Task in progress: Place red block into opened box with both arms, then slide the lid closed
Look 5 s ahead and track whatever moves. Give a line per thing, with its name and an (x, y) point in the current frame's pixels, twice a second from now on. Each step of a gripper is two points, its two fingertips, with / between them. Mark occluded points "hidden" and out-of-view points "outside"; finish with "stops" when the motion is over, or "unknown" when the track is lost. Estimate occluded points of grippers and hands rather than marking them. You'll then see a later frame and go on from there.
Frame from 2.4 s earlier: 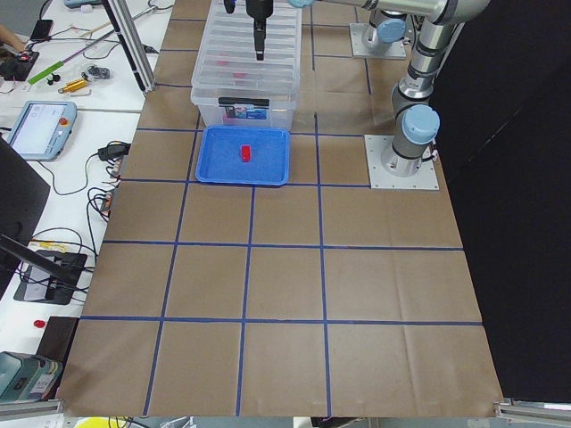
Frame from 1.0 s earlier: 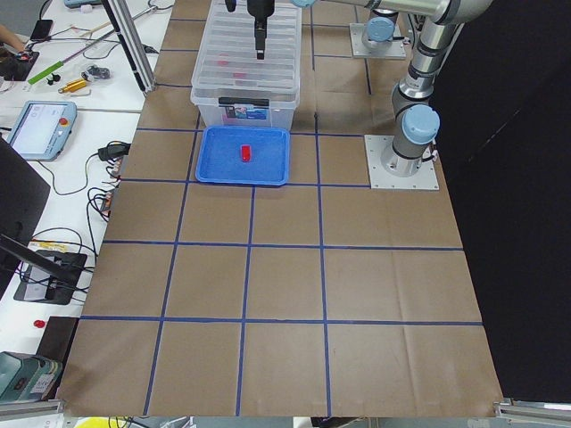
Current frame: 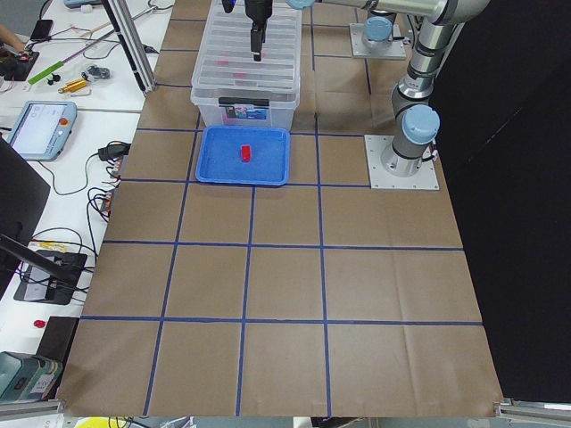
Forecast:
red block: (245, 153) (245, 153) (245, 153) (245, 153) (245, 153) (245, 153) (244, 152) (241, 147) (247, 125) (254, 103) (260, 86)
clear ribbed box lid: (250, 39) (251, 35) (252, 27) (254, 18) stops
robot's left gripper: (258, 61)/(262, 44) (257, 64)/(268, 48) (249, 74)/(268, 60) (244, 106)/(269, 99) (243, 135)/(267, 132) (234, 150)/(257, 148) (234, 155)/(256, 153) (238, 150)/(247, 150) (243, 119)/(253, 118) (253, 81)/(263, 81) (257, 94)/(265, 93)
robot's right gripper: (271, 0)/outside (270, 0)/outside outside outside outside outside outside outside stops

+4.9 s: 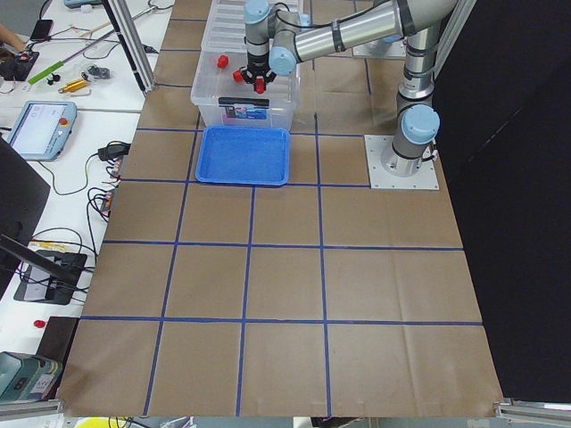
red block: (260, 85) (259, 91) (259, 97) stops
clear ribbed box lid: (254, 15) (254, 15) (254, 15) (254, 15) (254, 15) (254, 15) (254, 15) (253, 19) (252, 24) (251, 29) (251, 34)
robot's left gripper: (257, 90)/(265, 89) (257, 103)/(265, 103) (257, 105)/(266, 104) (253, 86)/(274, 82) (258, 68)/(281, 61) (259, 67)/(277, 56) (267, 67)/(274, 50) (272, 64)/(276, 46) stops

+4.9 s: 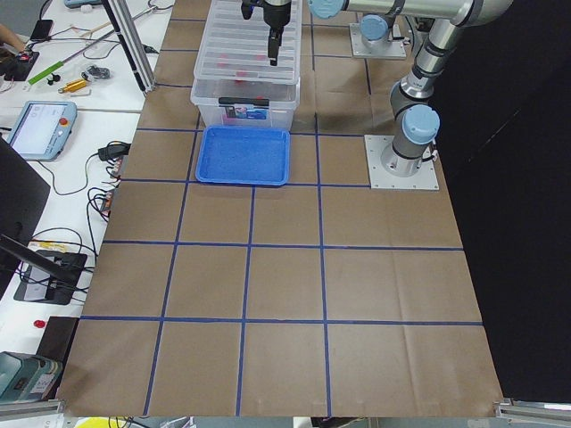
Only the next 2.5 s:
robot's right gripper: outside (271, 0)/outside outside outside outside outside

